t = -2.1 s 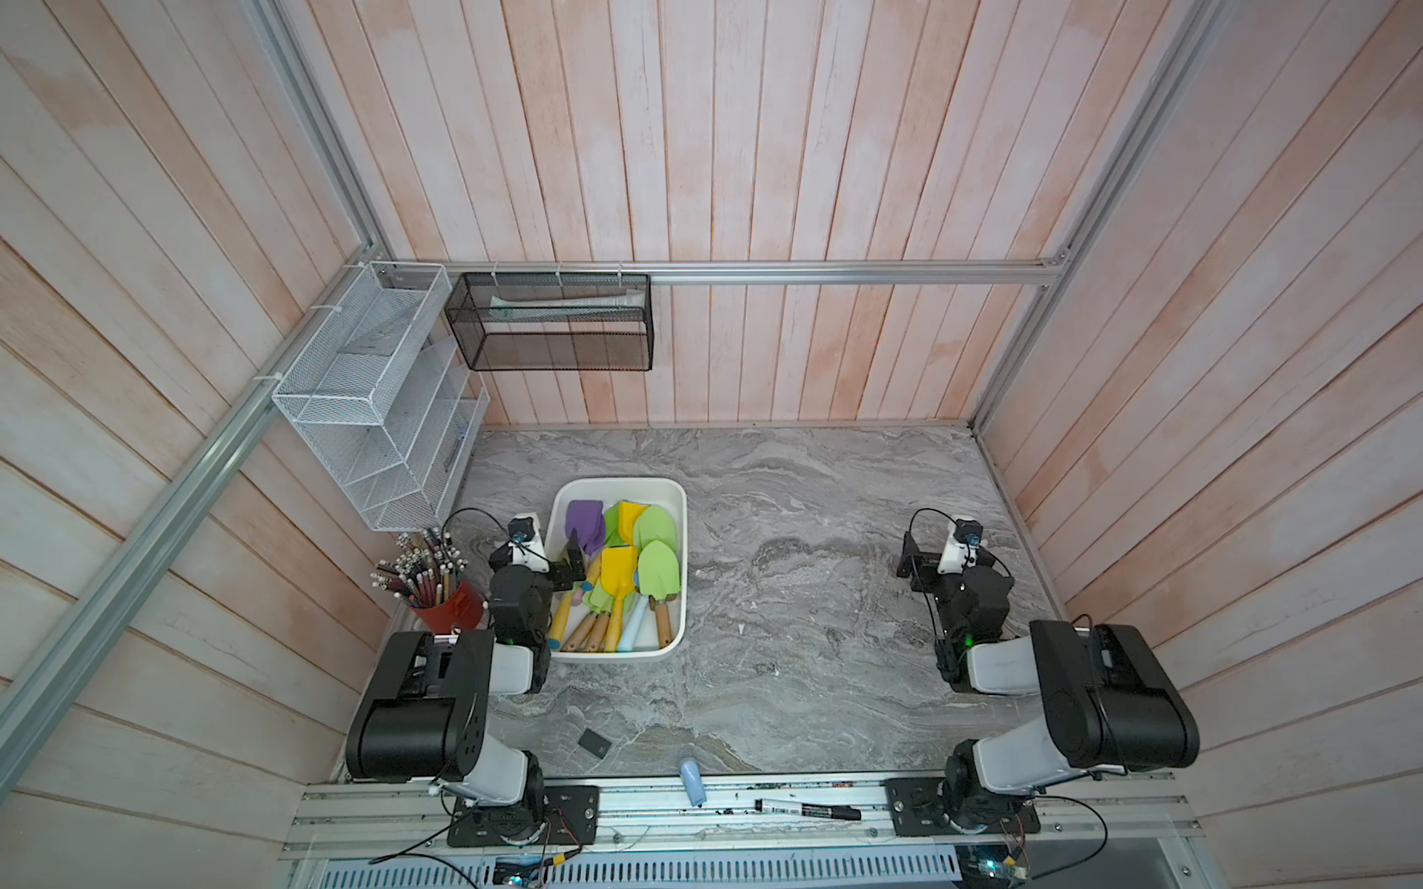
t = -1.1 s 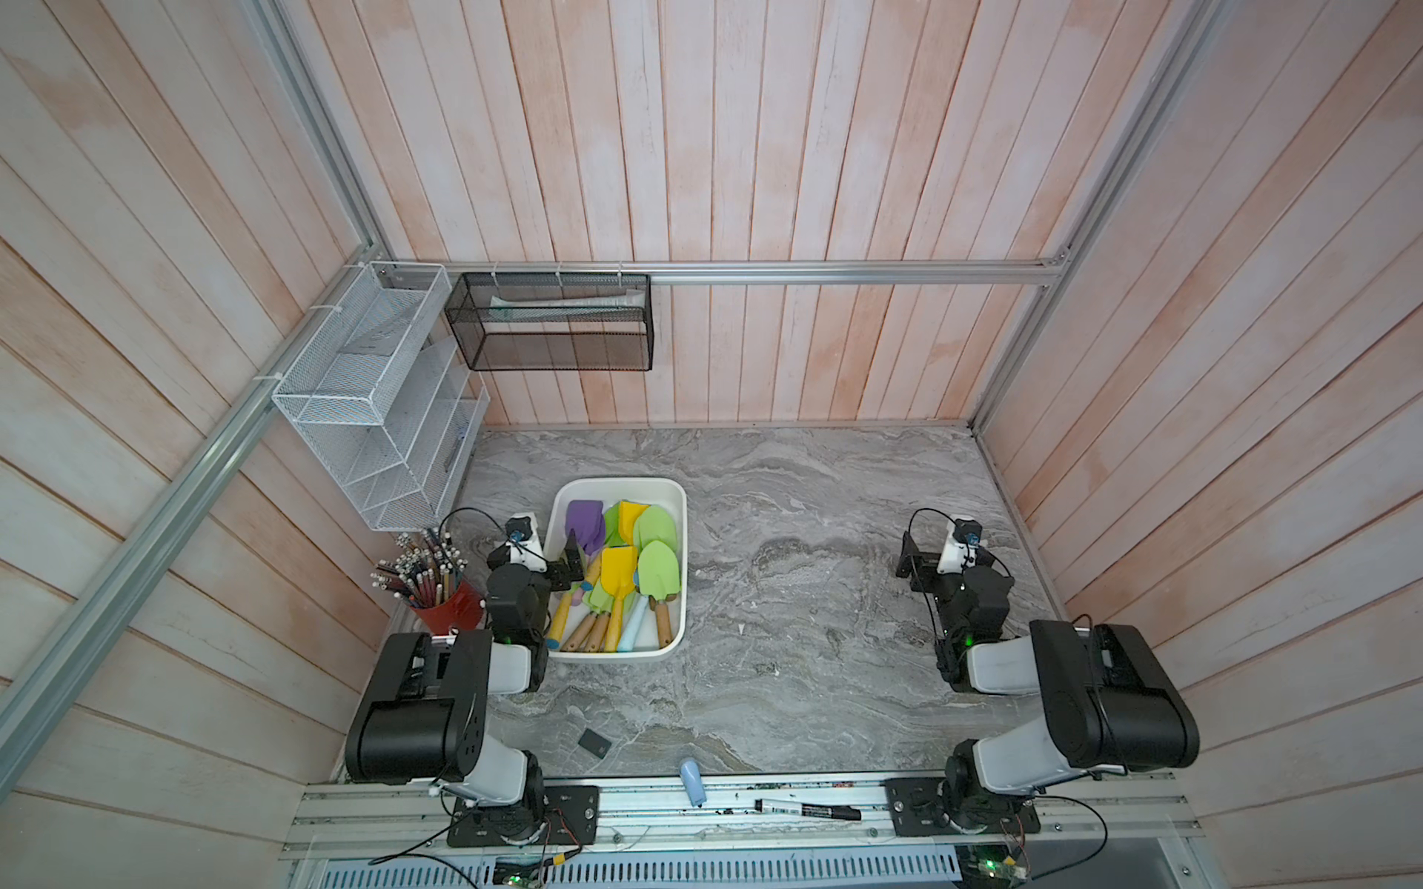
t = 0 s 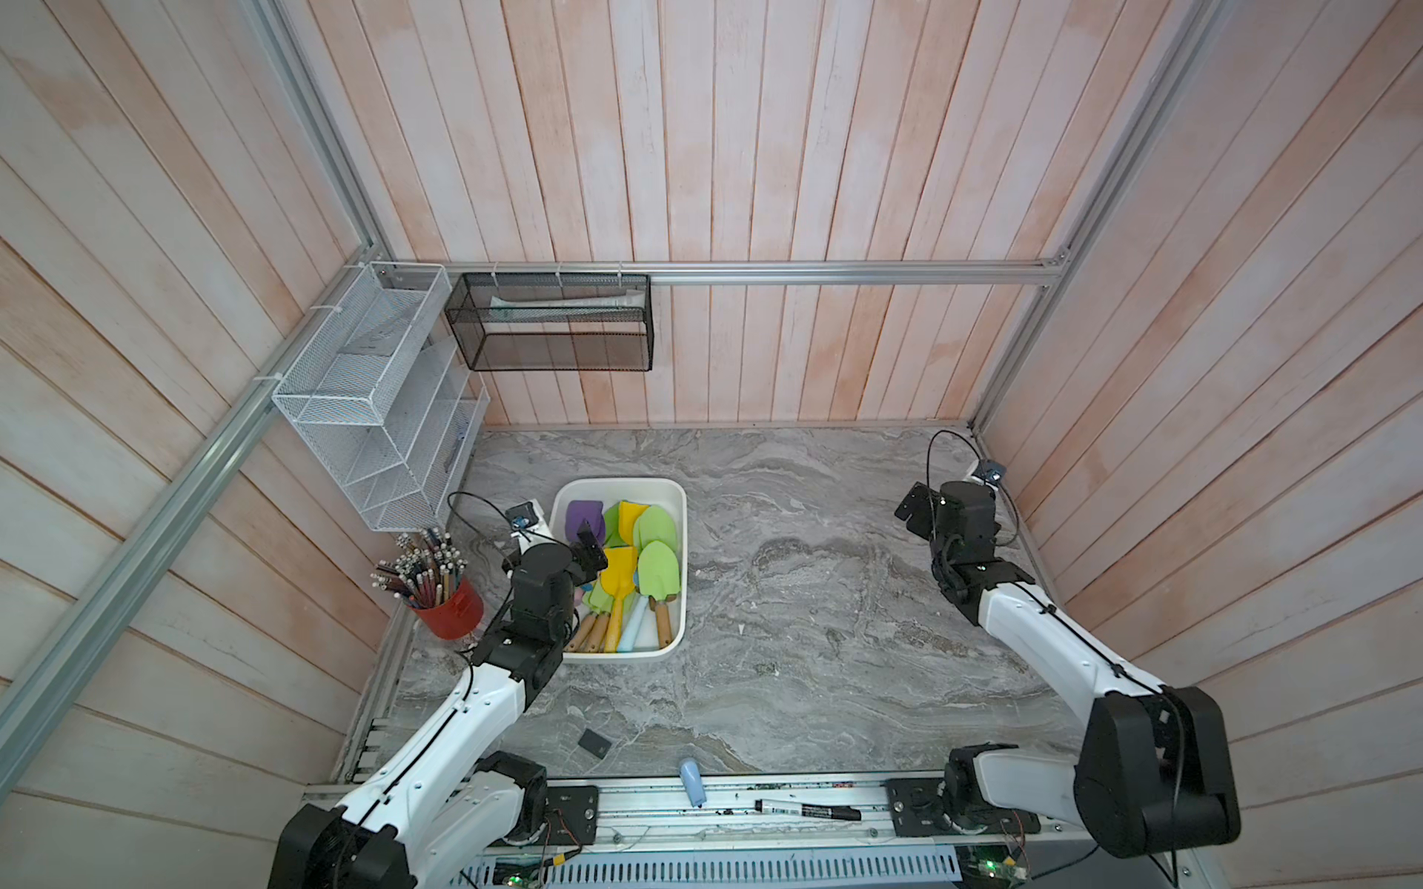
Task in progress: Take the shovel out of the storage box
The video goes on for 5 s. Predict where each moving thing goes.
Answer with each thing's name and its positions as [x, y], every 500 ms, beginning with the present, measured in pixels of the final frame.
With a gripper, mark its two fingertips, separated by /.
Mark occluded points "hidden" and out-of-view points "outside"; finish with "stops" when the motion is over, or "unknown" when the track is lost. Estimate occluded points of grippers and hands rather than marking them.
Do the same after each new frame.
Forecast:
robot's left gripper: [534, 541]/[585, 523] [551, 579]/[600, 565] [549, 603]/[596, 591] [546, 611]/[590, 600] [554, 609]/[589, 601] [547, 613]/[585, 603] [561, 620]/[593, 609] [572, 624]/[597, 615] [577, 624]/[597, 617] [582, 626]/[594, 621] [587, 607]/[599, 602]
robot's right gripper: [917, 488]/[968, 515] [841, 522]/[893, 532] [819, 547]/[870, 553] [817, 551]/[868, 555] [815, 554]/[866, 559] [812, 557]/[862, 562] [814, 566]/[863, 571] [812, 570]/[861, 575] [807, 570]/[855, 574] stops

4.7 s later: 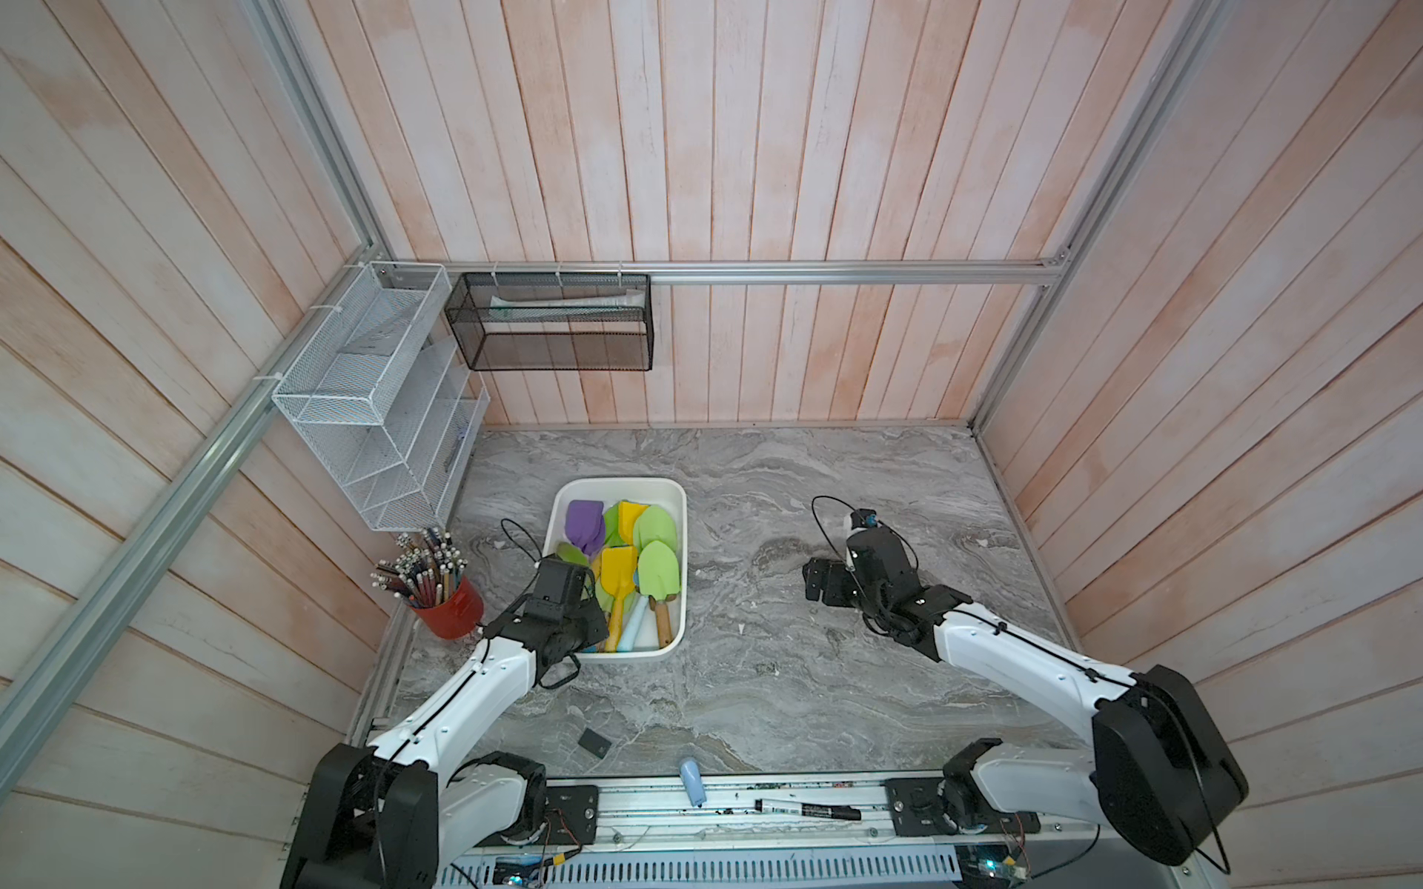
green shovel with yellow handle: [571, 576] [589, 551] [629, 505] [655, 501] [663, 509] [665, 510] [668, 505] [683, 465] [701, 424] [701, 445] [702, 465]
robot's left gripper: [584, 626]/[596, 621] [595, 594]/[607, 589] [636, 550]/[645, 548] [663, 538]/[669, 537] [671, 541]/[675, 539] [675, 541]/[678, 540] [674, 541]/[680, 539] [617, 530]/[642, 524] [582, 555]/[616, 543] [580, 569]/[615, 558] [583, 585]/[618, 575]
robot's right gripper: [806, 569]/[854, 573] [793, 552]/[838, 555] [741, 518]/[762, 521] [701, 511]/[702, 512] [668, 509]/[665, 512] [659, 508]/[656, 510] [656, 506]/[655, 507] [683, 467]/[685, 470] [690, 436]/[697, 438] [701, 455]/[709, 456] [697, 476]/[704, 477]

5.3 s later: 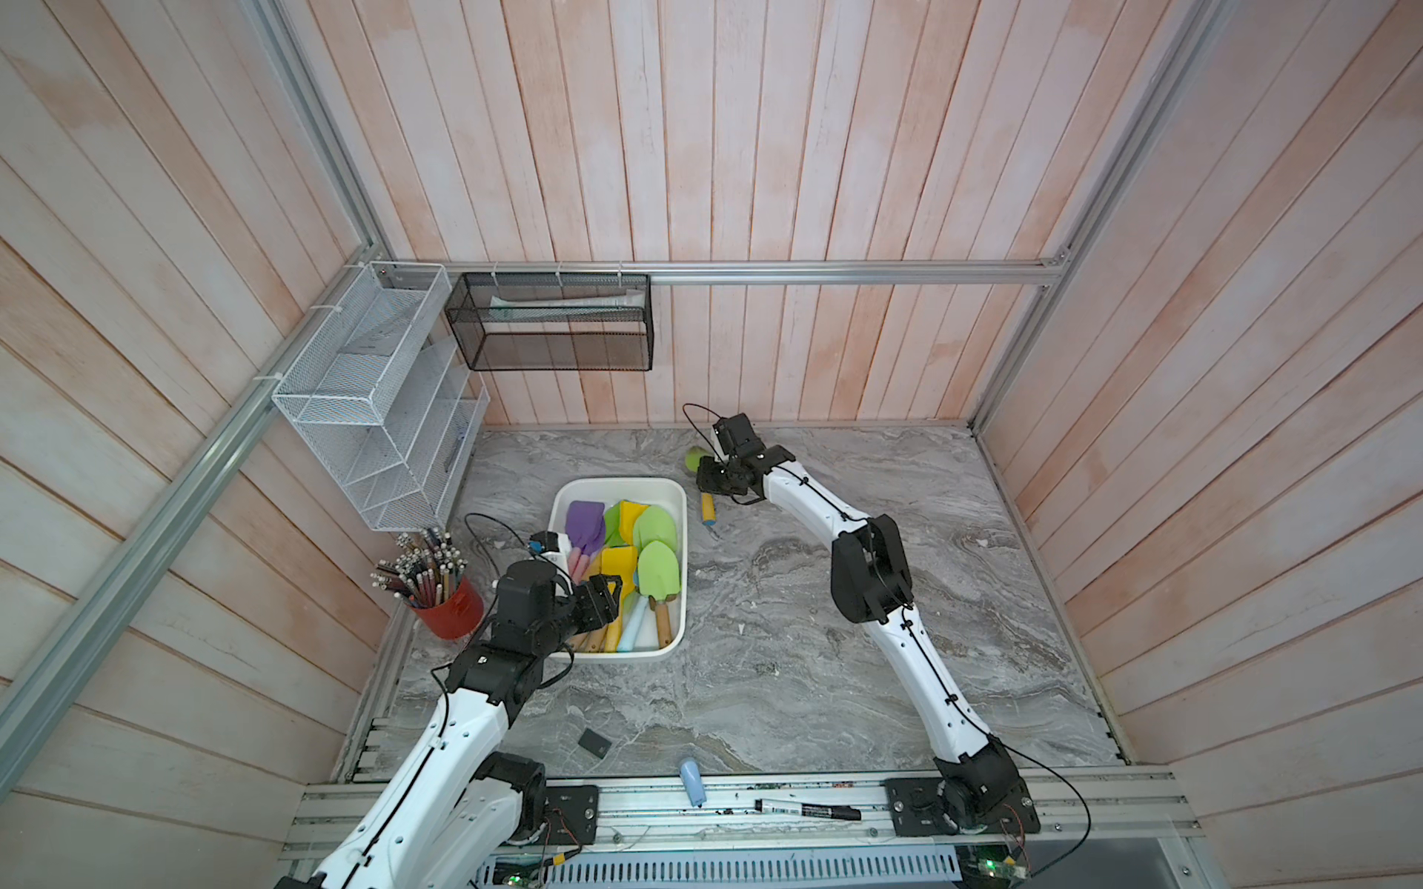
robot's left gripper: [585, 590]/[620, 581] [589, 591]/[623, 581] [590, 591]/[624, 582] [588, 591]/[623, 581] [589, 596]/[624, 587] [615, 602]/[648, 596] [643, 614]/[672, 611] [645, 611]/[670, 608] [649, 614]/[673, 613] [645, 612]/[667, 613] [639, 621]/[657, 622]
robot's right gripper: [697, 480]/[704, 481] [696, 476]/[703, 477] [694, 475]/[701, 477] [691, 475]/[700, 478] [691, 474]/[706, 478] [703, 463]/[720, 467] [740, 505]/[756, 508] [771, 541]/[788, 545] stops

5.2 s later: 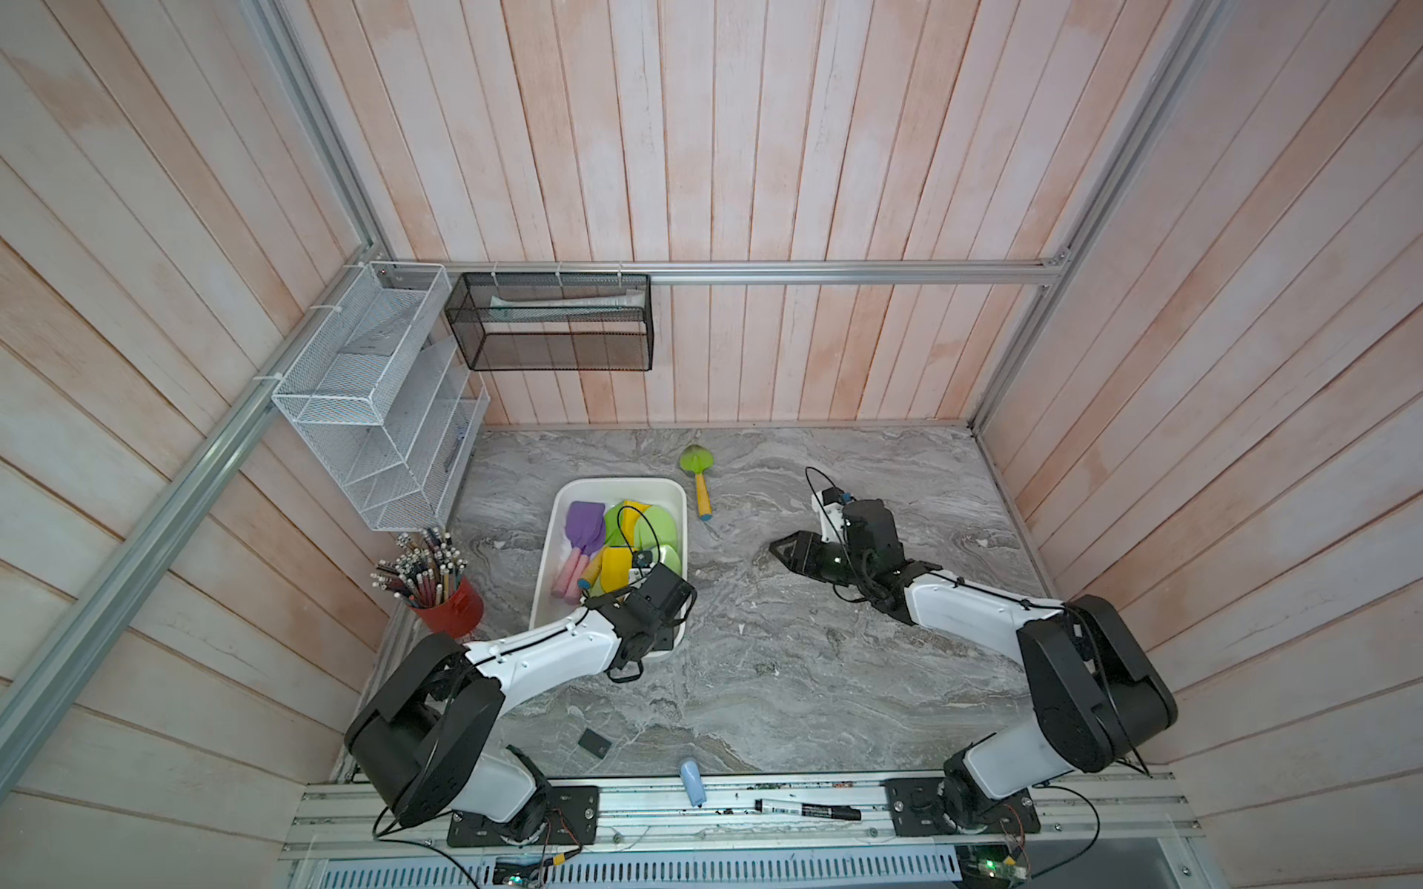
light green shovel with wooden handle: [660, 587] [647, 573] [634, 560] [624, 552] [626, 548] [632, 536] [636, 532] [638, 529] [680, 497] [723, 465] [737, 455]
robot's left gripper: [636, 624]/[655, 624] [644, 622]/[655, 622] [638, 601]/[649, 601] [623, 591]/[632, 589] [628, 581]/[634, 578] [639, 567]/[644, 565] [643, 565]/[647, 562] [643, 562]/[648, 559] [622, 561]/[641, 555] [610, 581]/[640, 575] [608, 592]/[638, 586]
robot's right gripper: [771, 547]/[785, 552] [771, 546]/[785, 551] [771, 544]/[785, 549] [743, 532]/[756, 536] [685, 546]/[694, 549] [651, 544]/[655, 548] [637, 546]/[638, 550] [635, 546]/[635, 549] [663, 526]/[665, 529] [715, 466]/[723, 468] [732, 465]/[742, 466]

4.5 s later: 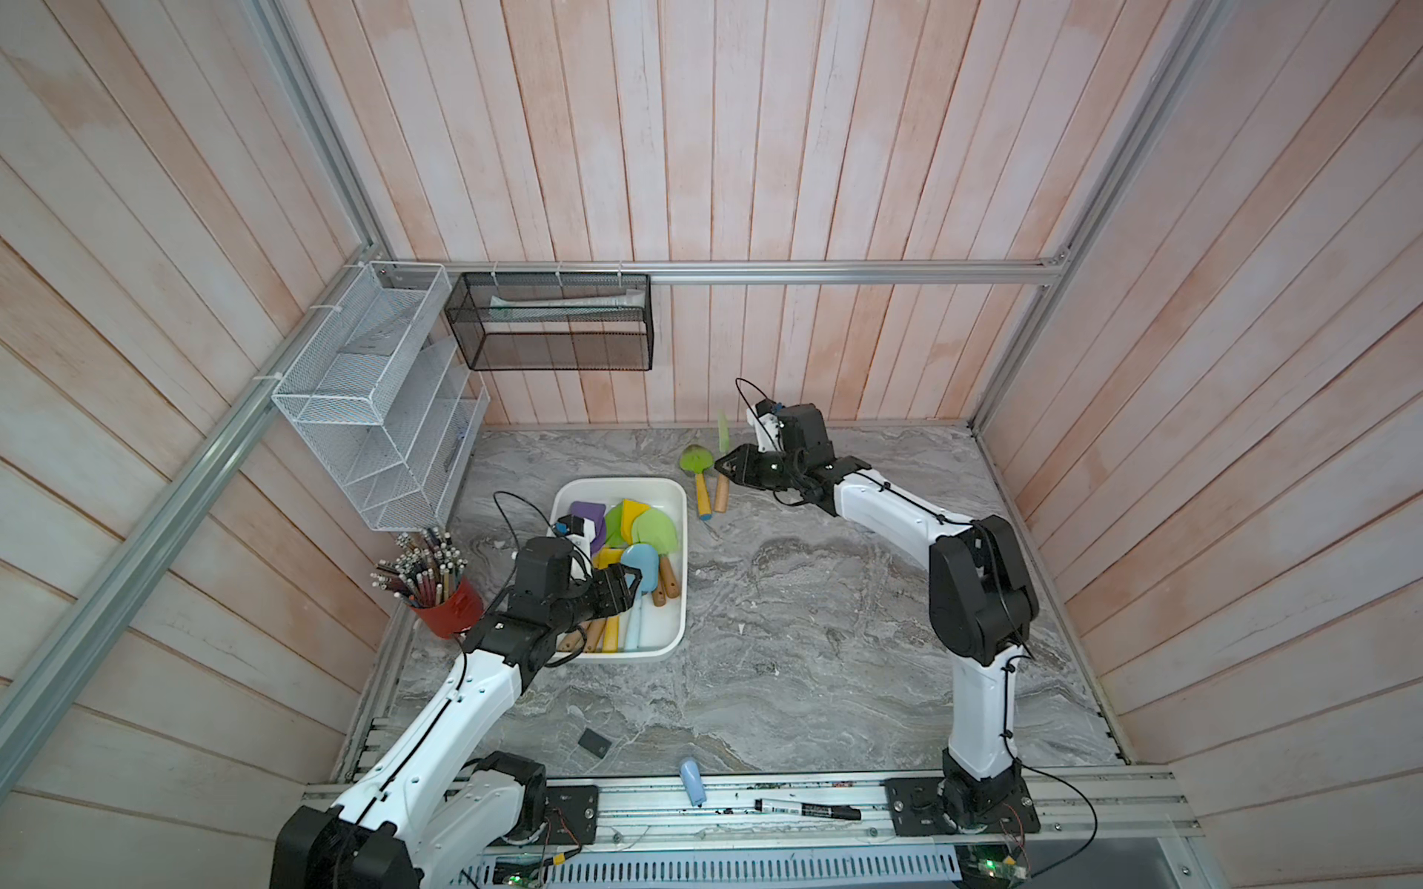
robot's left gripper: [610, 581]/[640, 575] [608, 592]/[638, 586] [607, 605]/[638, 598] [608, 611]/[638, 604] [608, 611]/[639, 604] [609, 613]/[639, 606] [610, 620]/[642, 613] [616, 628]/[647, 625] [621, 628]/[647, 625] [630, 628]/[645, 627] [635, 606]/[647, 605]
robot's right gripper: [715, 466]/[723, 468] [732, 465]/[742, 466] [735, 473]/[745, 474] [731, 471]/[741, 472] [730, 471]/[741, 472] [725, 476]/[737, 477] [729, 472]/[747, 474] [755, 479]/[774, 481] [765, 498]/[784, 501] stops

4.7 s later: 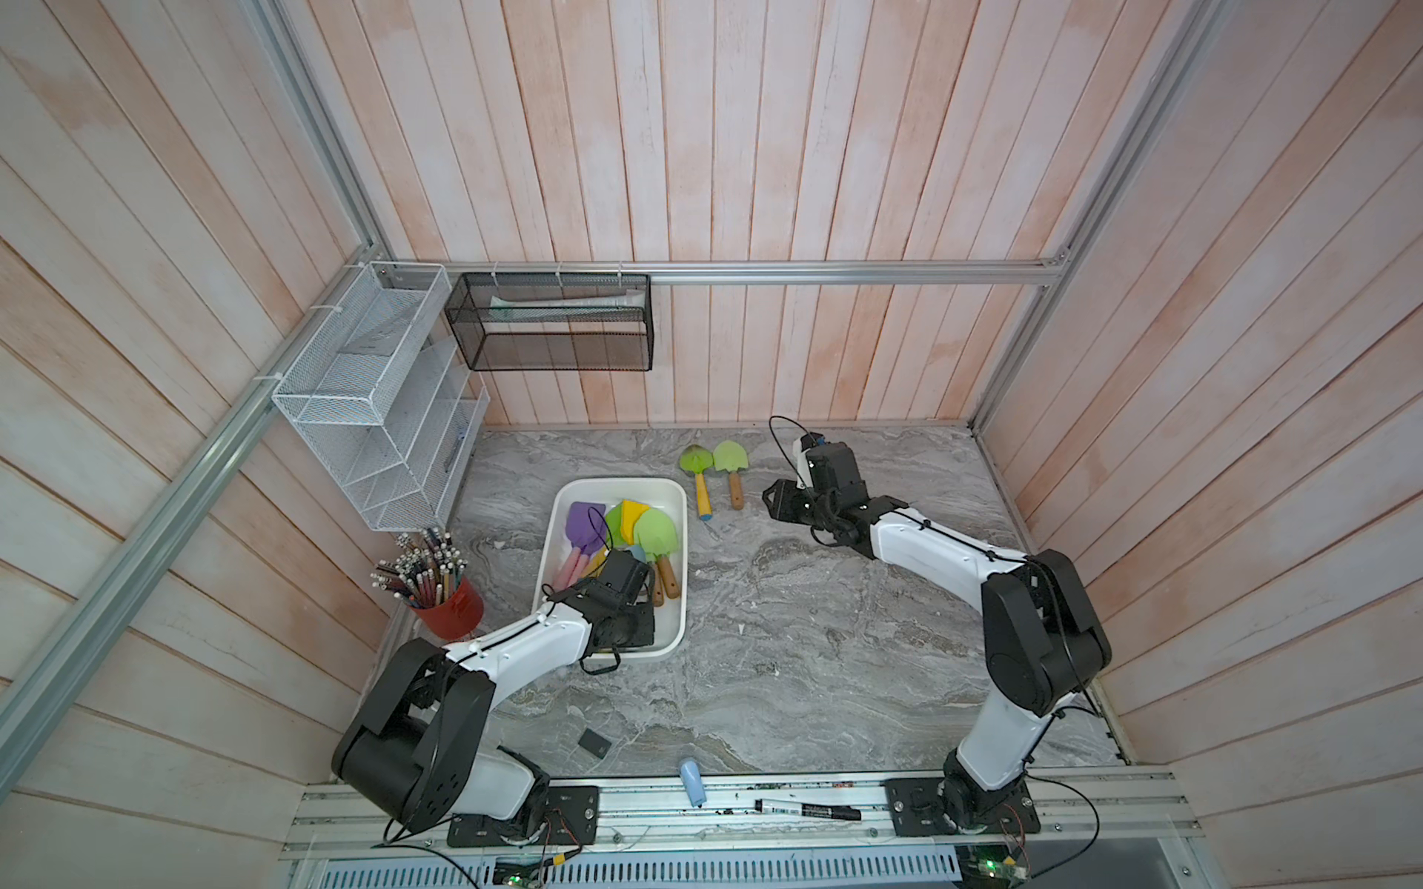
light blue shovel: [638, 589] [641, 569] [644, 549] [647, 529] [657, 521] [658, 525] [658, 525] [669, 513] [727, 476] [772, 442] [779, 443]
robot's left gripper: [632, 627]/[644, 627] [635, 592]/[646, 590] [642, 564]/[649, 561] [658, 555]/[662, 552] [666, 547]/[669, 545] [670, 553]/[672, 551] [671, 552]/[673, 550] [667, 561]/[675, 557] [651, 558]/[666, 554] [630, 576]/[650, 570] [620, 578]/[641, 572]
robot's right gripper: [764, 495]/[782, 498] [769, 493]/[787, 496] [739, 512]/[756, 514] [700, 516]/[711, 517] [671, 522]/[676, 524] [659, 520]/[661, 522] [648, 523]/[649, 524] [659, 515]/[660, 516] [715, 479]/[719, 481] [770, 444]/[776, 446] [774, 446]/[782, 447]

